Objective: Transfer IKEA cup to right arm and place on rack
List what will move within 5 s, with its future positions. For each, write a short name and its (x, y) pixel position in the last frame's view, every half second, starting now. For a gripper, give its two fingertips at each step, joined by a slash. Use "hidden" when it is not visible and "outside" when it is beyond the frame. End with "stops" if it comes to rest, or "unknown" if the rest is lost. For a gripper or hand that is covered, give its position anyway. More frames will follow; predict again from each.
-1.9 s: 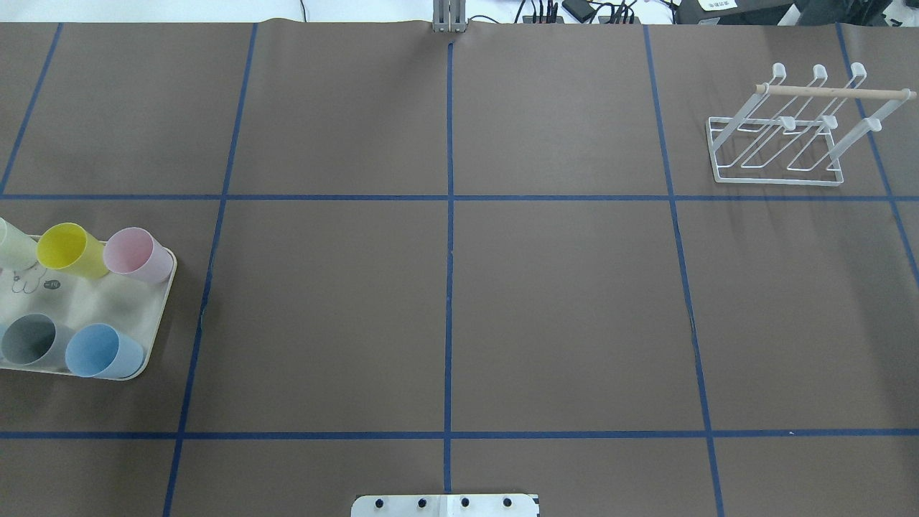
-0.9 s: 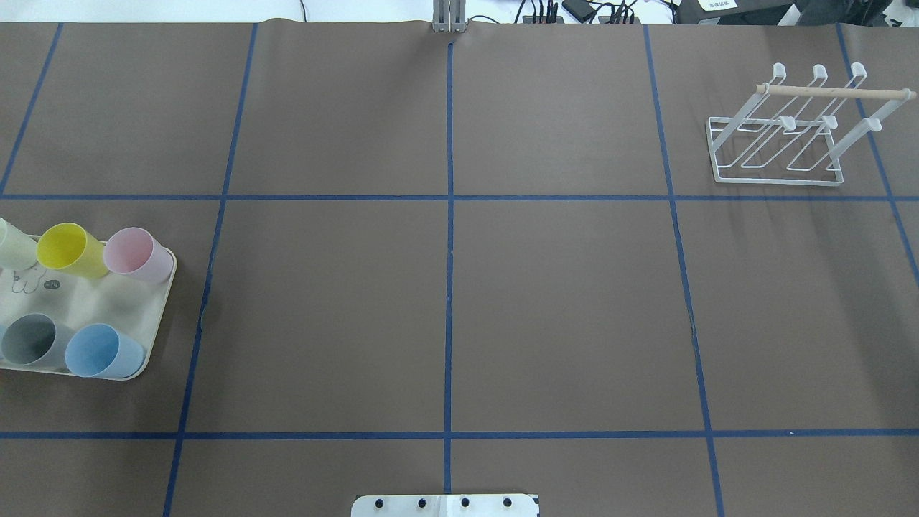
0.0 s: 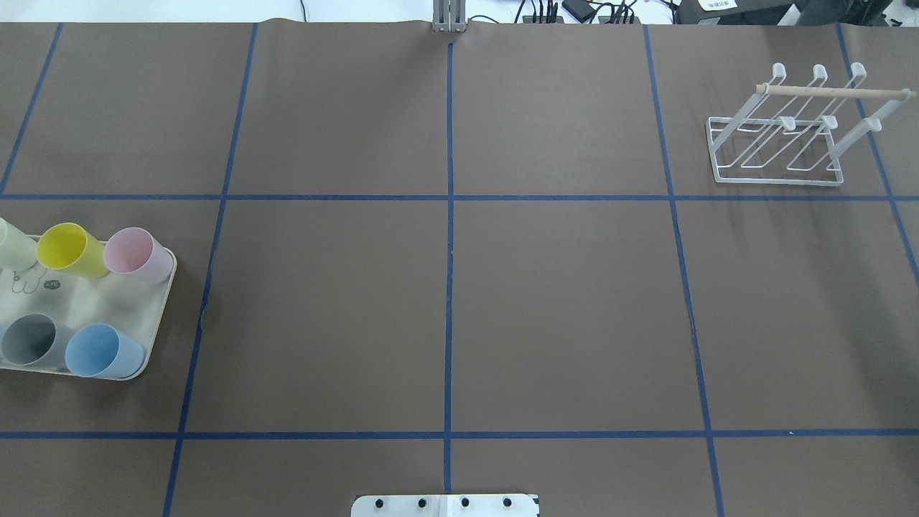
white plastic cup: (9, 246) (9, 246) (9, 246) (9, 246) (9, 246) (10, 247) (8, 240) (6, 234) hidden (62, 117) (242, 142)
robot's left gripper: outside outside outside outside outside outside outside outside outside (9, 106)/(9, 106) (210, 143)/(211, 142)
robot's right gripper: outside outside (817, 195)/(860, 179) (765, 207)/(809, 194) (760, 208)/(805, 195) (760, 208)/(804, 195) (759, 208)/(804, 195) (756, 202)/(802, 188) (727, 179)/(772, 159) (635, 174)/(671, 143) (538, 202)/(572, 155)

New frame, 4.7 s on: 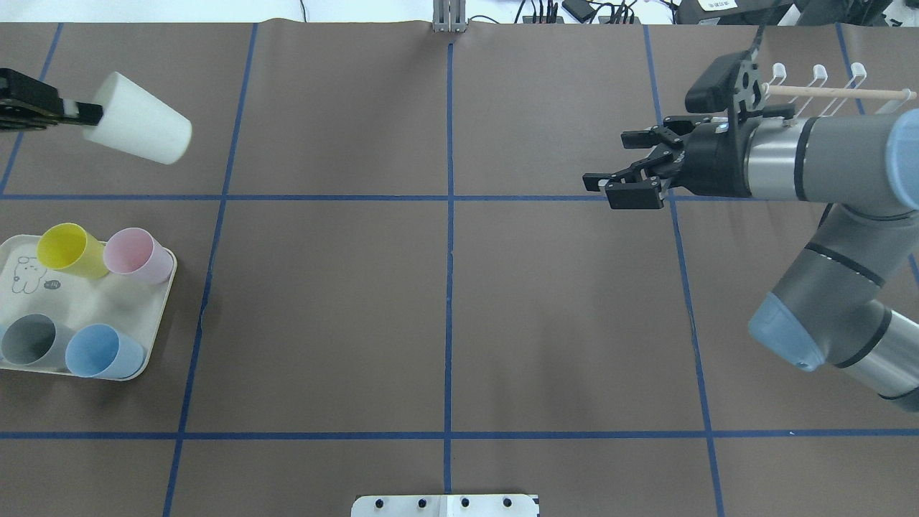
white plastic cup: (138, 119) (323, 161) (385, 183) (440, 204) (446, 213) (451, 222) (455, 228) (454, 227) (450, 224) (455, 221) (483, 211)
robot's left gripper: (104, 119)/(104, 118) (293, 169)/(294, 168) (378, 202)/(379, 201) (407, 212)/(408, 211) (413, 223)/(414, 222) (418, 228)/(419, 228) (421, 236)/(422, 235) (419, 237)/(420, 236) (418, 238)/(419, 237) (404, 238)/(426, 222) (302, 207)/(336, 190)
robot's right gripper: (585, 182)/(619, 143) (498, 230)/(530, 178) (454, 261)/(485, 204) (446, 269)/(478, 211) (444, 268)/(475, 210) (445, 263)/(478, 205) (445, 262)/(477, 206) (443, 261)/(472, 210) (443, 259)/(469, 213) (446, 258)/(469, 217) (478, 248)/(502, 211)

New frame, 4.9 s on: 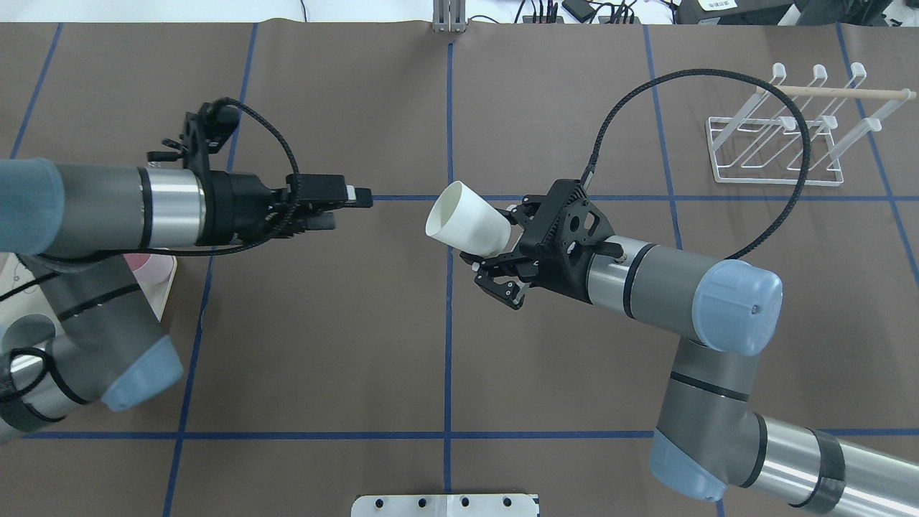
white plastic cup: (468, 221) (543, 171) (659, 102) (797, 41) (849, 15) (859, 13) (844, 33) (834, 51) (831, 60) (818, 76) (814, 88)
robot's left gripper: (336, 219)/(370, 199) (163, 171)/(196, 170) (8, 145)/(46, 162) outside outside outside stops
robot's right gripper: (465, 254)/(489, 215) (536, 206)/(563, 173) (661, 139)/(688, 98) (837, 58)/(854, 4) (897, 11)/outside (893, 10)/outside (870, 34)/outside (878, 49)/(867, 10) (871, 58)/(860, 20) (864, 68)/(852, 31) (856, 71)/(842, 33)

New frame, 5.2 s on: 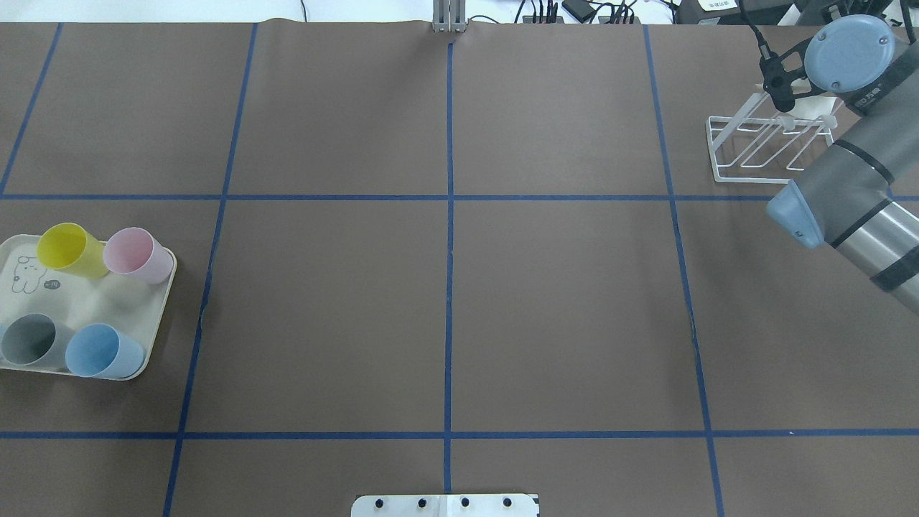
yellow plastic cup: (73, 251) (73, 251) (73, 251) (73, 251) (73, 251) (73, 251) (73, 251) (73, 251) (75, 250) (77, 248) (45, 213)
robot's left gripper: outside outside outside outside outside (8, 210)/(55, 223) (22, 221)/(67, 234) (39, 231)/(68, 240) (51, 236)/(69, 242) (58, 238)/(59, 238) (28, 206)/(29, 206)
robot's right gripper: (857, 75)/(839, 28) (851, 70)/(832, 18) (788, 79)/(789, 19) (711, 110)/(734, 52) (639, 142)/(674, 91) (626, 153)/(662, 104) (627, 156)/(663, 107) (627, 159)/(662, 110) (626, 160)/(661, 111) (622, 164)/(657, 116) (607, 174)/(642, 126)

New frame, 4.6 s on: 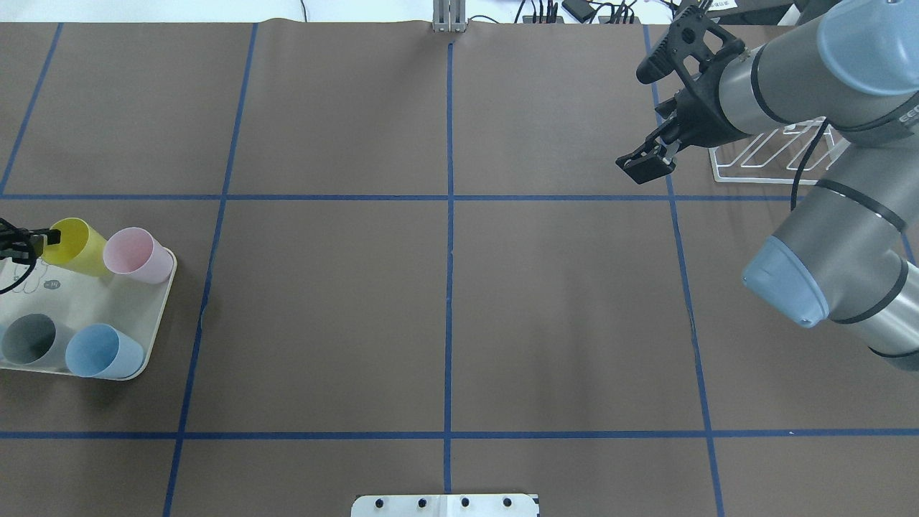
yellow plastic cup: (78, 247) (36, 205) (55, 159) (204, 150) (333, 178) (382, 198) (401, 213) (406, 222) (404, 228) stops
robot's left gripper: (57, 236)/(58, 236) (12, 196)/(14, 196) outside (174, 144)/(175, 144) (317, 181)/(317, 180) (361, 194)/(361, 194) (376, 213)/(377, 212) (377, 224)/(378, 223) (375, 228)/(376, 228) (375, 228)/(376, 228) (368, 230)/(383, 219)
robot's right gripper: (621, 166)/(656, 117) (598, 177)/(634, 129) (544, 194)/(581, 147) (501, 228)/(535, 180) (459, 258)/(492, 208) (430, 277)/(463, 223) (404, 279)/(437, 223) (400, 279)/(434, 222) (400, 276)/(435, 219) (400, 272)/(431, 221) (401, 265)/(426, 225)

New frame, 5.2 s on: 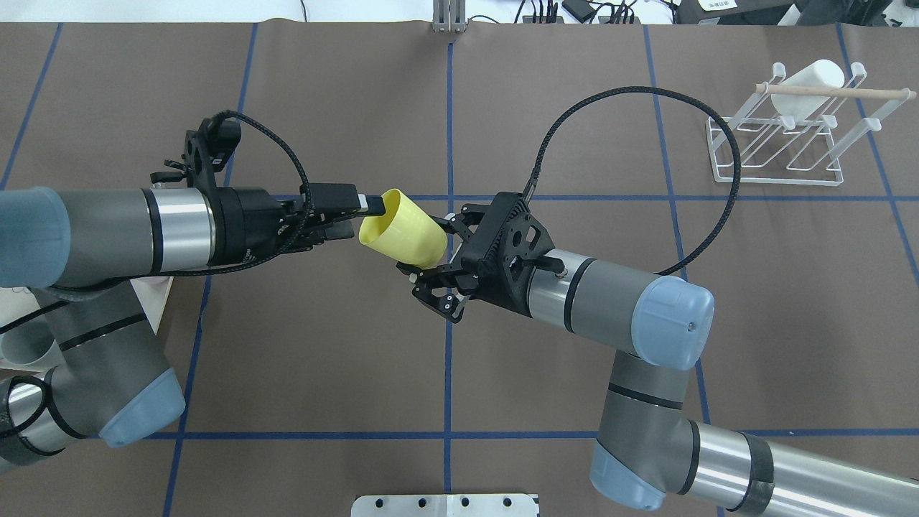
yellow plastic cup: (404, 230) (421, 221) (482, 166) (570, 105) (692, 46) (793, 11) (862, 5) (891, 6) (889, 23) (882, 42) (877, 51)
robot's left gripper: (357, 226)/(381, 209) (267, 194)/(302, 178) (83, 152)/(126, 160) outside/(9, 159) outside stops
robot's right gripper: (402, 265)/(427, 224) (414, 260)/(439, 221) (467, 210)/(493, 173) (572, 141)/(594, 97) (714, 64)/(726, 11) (816, 11)/outside outside outside outside outside/(907, 5) outside/(901, 13)

